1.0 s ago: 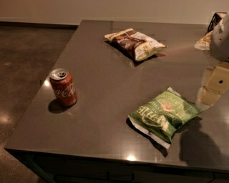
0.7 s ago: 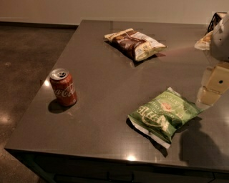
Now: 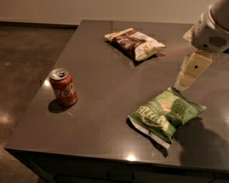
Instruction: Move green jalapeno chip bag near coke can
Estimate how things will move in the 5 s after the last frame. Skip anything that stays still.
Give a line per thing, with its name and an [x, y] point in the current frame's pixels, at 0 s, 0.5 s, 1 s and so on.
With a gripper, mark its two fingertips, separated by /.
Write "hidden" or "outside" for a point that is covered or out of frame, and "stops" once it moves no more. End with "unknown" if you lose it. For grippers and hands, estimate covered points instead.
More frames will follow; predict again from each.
green jalapeno chip bag: [165, 116] [165, 116] [165, 116] [165, 116] [165, 116] [162, 114] [155, 112] [145, 107] [123, 98] [113, 94] [108, 91]
robot gripper: [184, 38]/[180, 89] [178, 39]/[175, 85] [171, 47]/[178, 90] [164, 58]/[184, 101] [157, 70]/[191, 111] [158, 83]/[181, 110] [157, 89]/[166, 100] [148, 86]/[151, 90] [131, 79]/[134, 82] [121, 75]/[124, 79] [116, 74]/[118, 78]

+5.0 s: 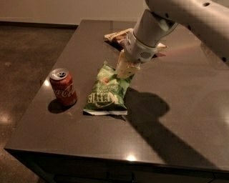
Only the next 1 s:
robot gripper: [116, 74]/[118, 78] [115, 73]/[118, 79] [114, 71]/[120, 83]

